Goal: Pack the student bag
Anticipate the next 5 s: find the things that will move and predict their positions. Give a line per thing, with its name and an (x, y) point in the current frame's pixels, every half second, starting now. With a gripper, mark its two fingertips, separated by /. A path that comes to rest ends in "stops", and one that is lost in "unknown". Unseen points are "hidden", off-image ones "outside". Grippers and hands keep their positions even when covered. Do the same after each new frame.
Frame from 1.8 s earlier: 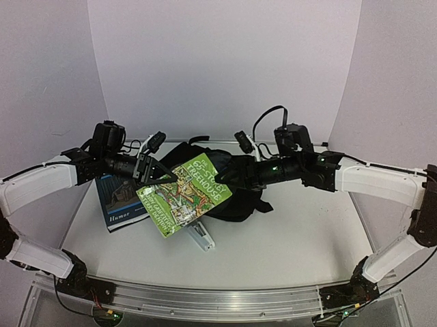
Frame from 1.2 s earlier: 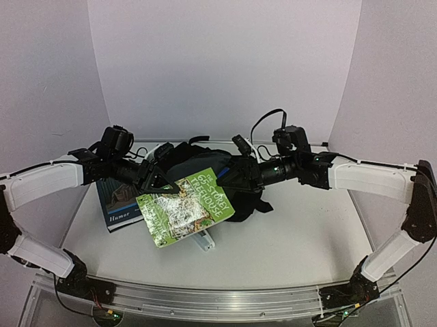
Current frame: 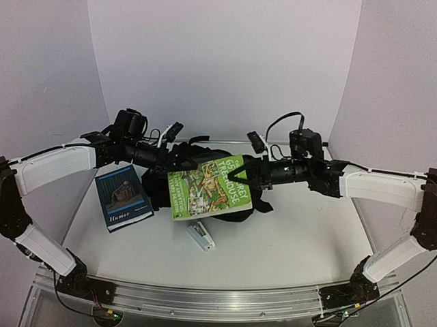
green Treehouse paperback: (210, 187) (244, 161) (243, 168) (242, 175) (241, 181) (233, 179) (223, 175) (211, 170) (208, 170) (205, 171) (197, 167)
robot's left gripper: (187, 172)/(196, 167) (159, 170)/(172, 156) (168, 179)/(175, 170) (181, 160)/(181, 160) (194, 138)/(194, 138) (195, 138)/(195, 138) (193, 136)/(194, 135) (196, 138)/(196, 138) (195, 140)/(195, 140) stops
robot's right gripper: (230, 175)/(232, 177) (262, 153)/(265, 156) (263, 159)/(266, 162) (267, 169)/(269, 173) (260, 174)/(262, 179) (249, 162)/(250, 167) (245, 171)/(246, 176) (221, 160)/(223, 166) (229, 158)/(240, 173) (228, 174)/(235, 180) (218, 169)/(221, 171)

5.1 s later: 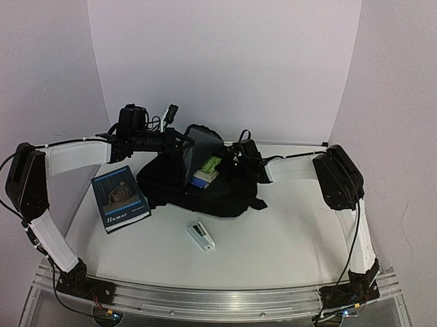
green Treehouse paperback: (195, 166) (194, 167) (195, 168) hidden (198, 166) (206, 161) (206, 161) (206, 161) hidden (206, 163) (206, 163)
dark blue Humor hardcover: (120, 198) (120, 198) (120, 198) (121, 198) (124, 198) (135, 200) (135, 201) (133, 201) (141, 182) (170, 158) (184, 155)
black backpack: (199, 174) (199, 178) (199, 180) (200, 180) (202, 178) (210, 171) stops
robot's left gripper: (194, 143)/(194, 143) (155, 167)/(168, 160) (92, 189)/(108, 171) (97, 211)/(108, 196) (105, 209)/(110, 201) (120, 215)/(127, 206) (99, 189)/(112, 177) (97, 180)/(112, 166) (88, 168)/(104, 151) (106, 151)/(117, 137) (134, 155)/(138, 143)
robot's right gripper: (216, 169)/(219, 171) (222, 152)/(233, 162) (215, 145)/(231, 154) (164, 183)/(180, 186) (156, 205)/(170, 206) (156, 209)/(171, 213) (157, 209)/(167, 216) (160, 212)/(161, 213) (157, 187)/(157, 187) (188, 151)/(188, 151) (221, 149)/(221, 149)

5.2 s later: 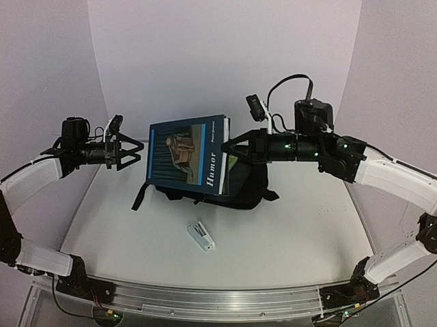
dark blue Humor hardcover: (188, 155) (179, 158) (180, 158) (182, 155) (181, 156) (216, 145) (257, 144) (282, 152) (282, 154) (283, 165) (270, 164)
robot's left gripper: (140, 157)/(143, 146) (151, 157)/(147, 149) (143, 154)/(142, 153) (142, 149)/(142, 149) (141, 149)/(141, 149) (139, 150)/(138, 142) (143, 163)/(157, 153) (165, 169)/(174, 158) (177, 171)/(182, 164) (185, 151)/(185, 150) (195, 137)/(195, 137)
robot's right gripper: (223, 147)/(223, 147) (223, 149)/(223, 149) (233, 152)/(234, 153) (226, 151)/(232, 156) (221, 156)/(221, 160) (224, 156)/(224, 156) (287, 145)/(287, 145) (301, 154)/(301, 154) (304, 148)/(304, 149) (302, 165)/(302, 165) (294, 169)/(294, 170)

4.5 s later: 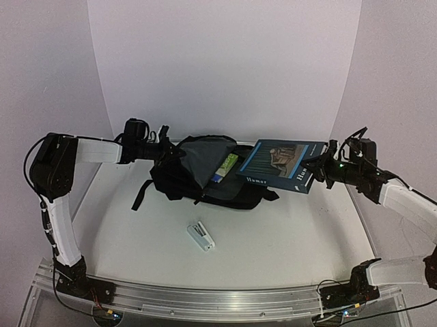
dark blue Humor hardcover: (283, 165) (270, 164) (258, 164) (246, 166) (228, 164) (205, 159) (208, 162) (216, 166) (223, 169) (211, 167) (206, 165)
robot's left gripper: (185, 154)/(185, 153) (194, 136)/(194, 136) (198, 139)/(198, 139) (199, 140)/(199, 140) (199, 141)/(199, 141) (201, 142)/(201, 142) (200, 142)/(200, 142) (200, 144)/(200, 144) (199, 147)/(199, 147) (174, 159)/(182, 157) (174, 165)/(194, 169)
robot's right gripper: (302, 164)/(303, 164) (294, 169)/(294, 170) (280, 170)/(280, 170) (268, 167)/(268, 168) (256, 166)/(256, 166) (221, 159)/(222, 162) (226, 158)/(233, 171) (226, 163)/(233, 173) (233, 162)/(252, 175) (224, 162)/(237, 175) (221, 161)/(233, 174)

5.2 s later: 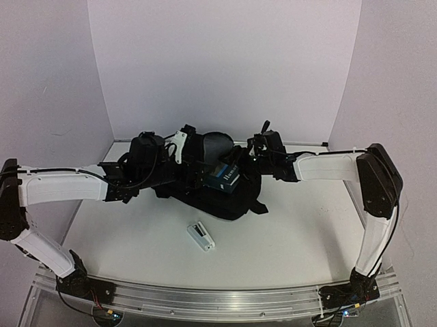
black backpack: (205, 174) (205, 174) (205, 174) (203, 173) (201, 172) (201, 171) (201, 171) (201, 171) (212, 175) (226, 189) (225, 192)
white stapler: (201, 236) (201, 236) (201, 236) (201, 236) (201, 236) (201, 236) (201, 236) (201, 236) (201, 236) (196, 240) (186, 242)
robot's left gripper: (193, 160)/(213, 169) (205, 171)/(228, 183) (208, 171)/(232, 184) (200, 170)/(226, 180) (199, 170)/(224, 178) (186, 144)/(208, 142) (183, 169)/(205, 162) (153, 186)/(171, 171) (176, 180)/(186, 171) (197, 168)/(205, 161) (179, 158)/(196, 151)
robot's right gripper: (220, 159)/(233, 173) (220, 158)/(232, 172) (220, 158)/(232, 173) (226, 158)/(239, 175) (235, 153)/(244, 167) (236, 158)/(246, 170) (250, 144)/(267, 159) (241, 158)/(256, 164) (252, 178)/(252, 178) (247, 209)/(247, 209) (229, 187)/(252, 196)

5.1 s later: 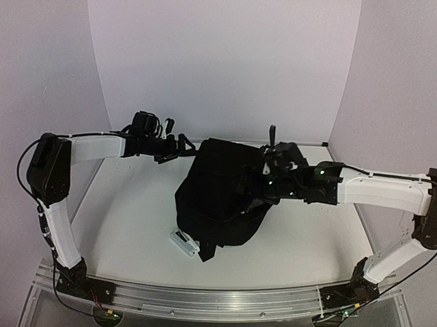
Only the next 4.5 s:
white stapler: (184, 243) (184, 243) (184, 242) (182, 240) (163, 230) (156, 226) stops
robot's left gripper: (178, 157)/(194, 149) (165, 183)/(183, 171) (178, 196)/(187, 191) (182, 189)/(182, 188) (177, 164)/(184, 160) (222, 167)/(237, 172) (238, 219)/(252, 226) (233, 217)/(250, 225) (236, 222)/(254, 229) (241, 217)/(261, 222)
robot's right gripper: (232, 182)/(255, 191) (268, 180)/(284, 188) (270, 200)/(278, 204) (269, 211)/(269, 211) (244, 224)/(244, 224) (245, 222)/(245, 222) (255, 225)/(255, 225) (255, 224)/(255, 224) (256, 223)/(256, 223) (261, 220)/(261, 220)

